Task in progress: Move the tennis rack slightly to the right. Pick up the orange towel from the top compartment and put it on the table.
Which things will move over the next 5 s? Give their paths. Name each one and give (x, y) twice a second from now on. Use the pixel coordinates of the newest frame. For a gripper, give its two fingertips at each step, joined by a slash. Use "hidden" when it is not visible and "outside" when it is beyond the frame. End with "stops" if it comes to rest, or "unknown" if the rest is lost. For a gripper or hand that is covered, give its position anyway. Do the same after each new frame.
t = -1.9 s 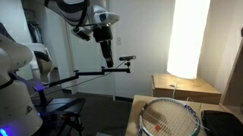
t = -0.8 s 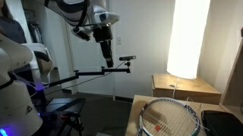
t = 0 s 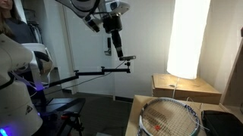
gripper: (121, 57)/(121, 57) (127, 68)/(127, 67) (134, 82)/(132, 79) (143, 87)/(141, 82) (143, 87)/(141, 82) (143, 87)/(141, 82) (143, 87)/(141, 82) (143, 88)/(141, 82) (150, 96)/(147, 88) (144, 114)/(144, 102) (142, 122)/(138, 108)

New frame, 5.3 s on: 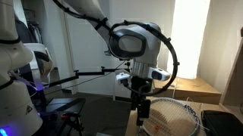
gripper: (140, 125)/(133, 111) (139, 127)/(131, 112) (139, 127)/(131, 112) (143, 130)/(134, 116) outside/(138, 123) outside/(141, 127) outside/(147, 131) outside/(147, 132) outside/(147, 132) outside outside

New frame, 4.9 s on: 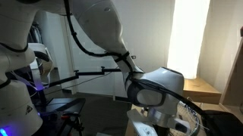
tennis racket: (169, 121) (171, 122) (173, 124) hidden hidden (181, 130) (181, 130) (181, 130) (181, 130) (176, 129) hidden

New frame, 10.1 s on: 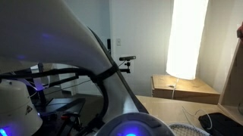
gripper: outside outside outside outside outside outside outside/(138, 130) (157, 111)/(138, 113) (153, 105)/(135, 109) stops

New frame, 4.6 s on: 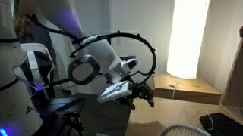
gripper: (152, 105)/(135, 109) (152, 105)/(135, 109) (152, 105)/(135, 109) (151, 104)/(134, 108) (148, 99)/(133, 104) (147, 88)/(134, 94) (149, 84)/(135, 90) (150, 82)/(137, 88) (150, 82)/(137, 88) (150, 82)/(137, 87) (149, 77)/(137, 79)

